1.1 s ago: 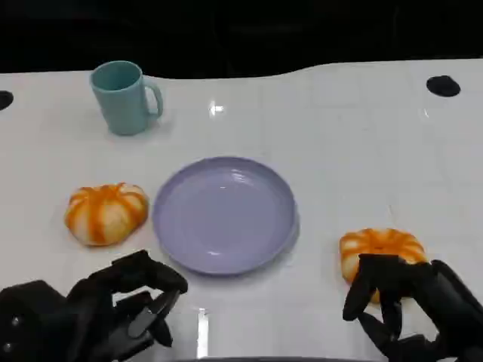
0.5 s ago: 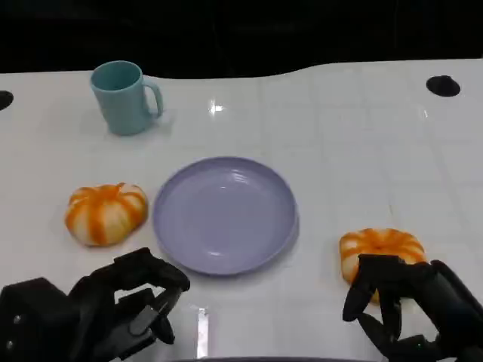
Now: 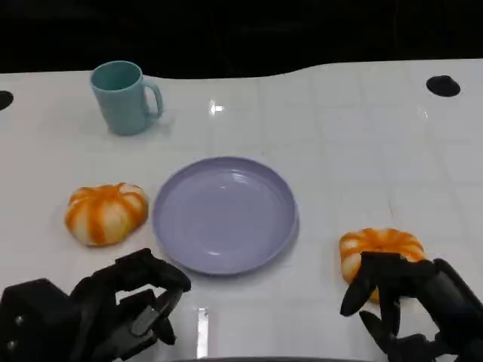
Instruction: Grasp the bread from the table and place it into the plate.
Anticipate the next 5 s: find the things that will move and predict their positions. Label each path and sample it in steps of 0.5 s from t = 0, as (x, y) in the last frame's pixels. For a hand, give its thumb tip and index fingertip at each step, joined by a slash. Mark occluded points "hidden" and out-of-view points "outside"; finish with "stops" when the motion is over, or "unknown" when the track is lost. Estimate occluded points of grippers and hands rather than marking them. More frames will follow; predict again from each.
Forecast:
orange striped bread roll: (383, 265) (383, 265) (383, 265) (383, 265) (380, 261) (374, 248) (361, 231) (327, 222) (287, 216) (268, 222) (248, 229)
purple plate: (225, 215) (225, 215) (225, 215) (225, 215) (225, 215) (225, 215) (225, 215) (225, 215) (224, 215) (218, 212) (212, 210)
left robot hand: (180, 291)/(188, 287) (180, 292)/(188, 287) (181, 295)/(189, 290) (182, 301)/(191, 296) (184, 304)/(192, 300) (187, 306)/(194, 302) (189, 307)/(197, 303) (191, 309)/(199, 305) (191, 310)/(199, 305) (193, 309)/(201, 304) (195, 308)/(203, 303)
right robot hand: (361, 313)/(345, 312) (372, 310)/(341, 263) (392, 319)/(353, 239) (389, 321)/(350, 243) (375, 305)/(345, 241) (361, 285)/(343, 248) (343, 265)/(339, 256) (310, 251)/(307, 243) (268, 232)/(264, 216) (247, 232)/(234, 198) (226, 233)/(204, 179)

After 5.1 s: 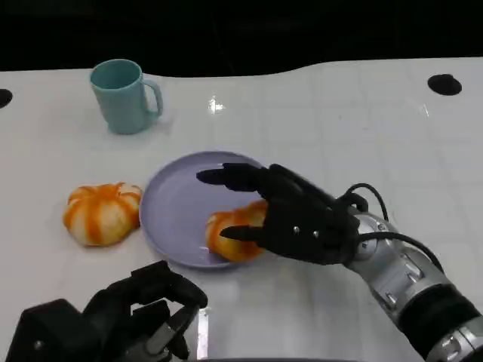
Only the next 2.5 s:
left robot hand: (195, 308)/(204, 302) (195, 306)/(204, 301) (194, 304)/(202, 299) (192, 300)/(200, 296) (188, 297)/(197, 293) (184, 295)/(192, 290)
right robot hand: (222, 233)/(198, 176) (242, 238)/(215, 167) (283, 256)/(255, 187) (334, 280)/(306, 235) (360, 298)/(340, 303) (368, 311)/(353, 318)

